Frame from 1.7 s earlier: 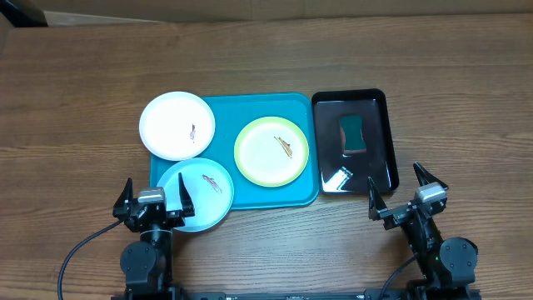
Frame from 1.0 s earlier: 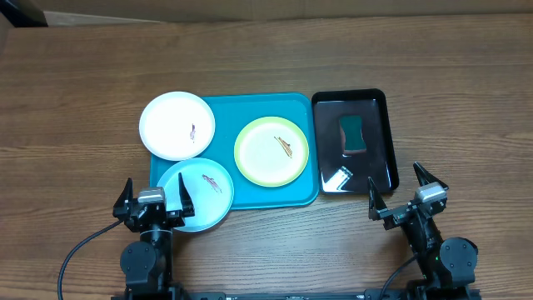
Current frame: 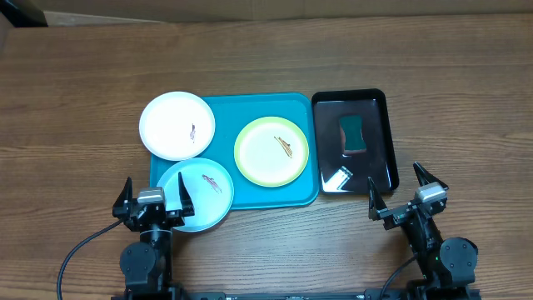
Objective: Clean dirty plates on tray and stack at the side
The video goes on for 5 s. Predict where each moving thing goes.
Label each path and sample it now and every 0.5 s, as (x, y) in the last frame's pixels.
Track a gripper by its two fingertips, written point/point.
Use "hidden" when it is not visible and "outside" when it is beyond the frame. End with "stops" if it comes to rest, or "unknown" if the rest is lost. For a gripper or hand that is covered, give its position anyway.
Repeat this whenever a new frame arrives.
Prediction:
robot's left gripper: (132, 179)/(179, 174) (147, 177)/(194, 178) (165, 159)/(209, 157) (189, 169)/(220, 162) (183, 162)/(215, 153) (189, 160)/(193, 158) (215, 159)/(221, 158) (216, 166)/(231, 164) (227, 160)/(243, 158) (227, 159)/(243, 157) (227, 155)/(239, 153)
robot's right gripper: (369, 179)/(413, 164) (369, 179)/(413, 165) (369, 179)/(413, 164) (369, 179)/(413, 164) (369, 179)/(413, 164) (369, 179)/(413, 164) (369, 179)/(413, 164) (378, 172)/(425, 161) (370, 181)/(413, 167) (368, 132)/(411, 126) (359, 128)/(384, 129)

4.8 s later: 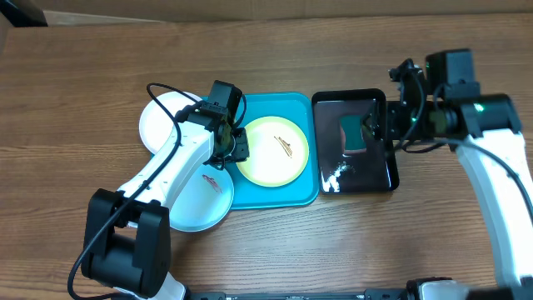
robot's right gripper: (361, 125)/(385, 124) (355, 131)/(380, 130) (348, 136)/(369, 133) (348, 147)/(359, 145) (344, 154)/(366, 150) (337, 148)/(368, 143) (349, 142)/(354, 141) (344, 134)/(355, 132) (338, 138)/(371, 133) (343, 142)/(365, 139) (344, 146)/(361, 144)

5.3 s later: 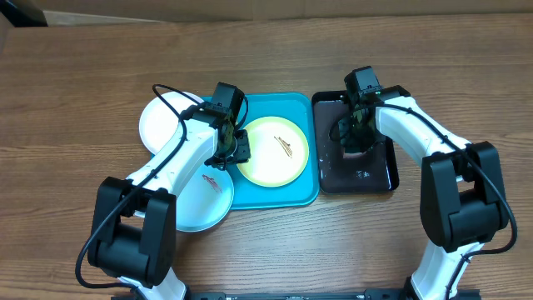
green and pink sponge: (353, 138) (355, 138) (356, 131) (356, 130) (356, 130) (354, 130) (352, 132) (353, 134) (353, 134) (321, 121) (290, 125)
robot's left gripper: (227, 160)/(241, 157) (225, 159)/(239, 157) (227, 161)/(237, 159) (227, 159)/(233, 158) (228, 155)/(232, 154) (230, 159)/(233, 159) (231, 153)/(231, 153) stops
robot's right gripper: (347, 146)/(358, 145) (354, 145)/(355, 145) (357, 134)/(358, 134) (357, 133)/(358, 133) (357, 133)/(357, 133) (357, 133)/(358, 133) (348, 136)/(348, 136) (352, 138)/(353, 138) (353, 138)/(353, 138) (324, 109)/(324, 109) (288, 125)/(288, 125)

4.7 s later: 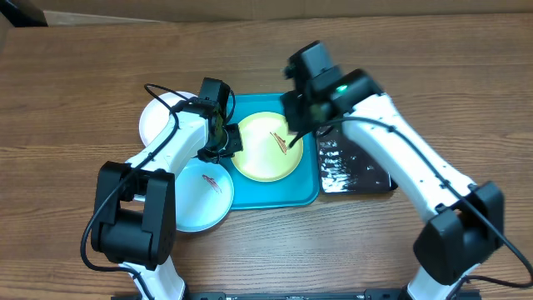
green and pink sponge: (297, 115) (284, 133) (282, 138) (283, 140) (283, 142) (279, 144) (268, 150) (294, 142) (342, 134) (358, 134) (358, 134)
robot's right gripper: (295, 119)/(296, 118) (290, 131)/(290, 130) (290, 137)/(291, 137) (289, 143)/(289, 143) (285, 148)/(285, 147) (282, 150)/(282, 150) (266, 160)/(266, 160) (286, 135)/(286, 135) (350, 141)/(350, 141) (347, 140)/(373, 138) (377, 102)/(409, 107)

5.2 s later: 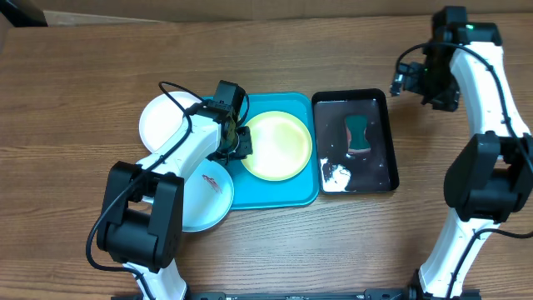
yellow-green plate: (276, 146) (274, 146) (269, 129) (280, 103) (316, 102) (347, 109) (354, 109) (356, 109) (361, 106) (353, 96) (281, 68)
robot's left gripper: (233, 155)/(240, 154) (237, 154)/(237, 154) (227, 124)/(227, 124) (245, 100)/(245, 100) (282, 97)/(283, 97) (316, 107)/(316, 107) (330, 108)/(330, 108) (333, 105)/(334, 105) (339, 102)/(339, 102) (323, 99)/(323, 99) (246, 74)/(246, 74)

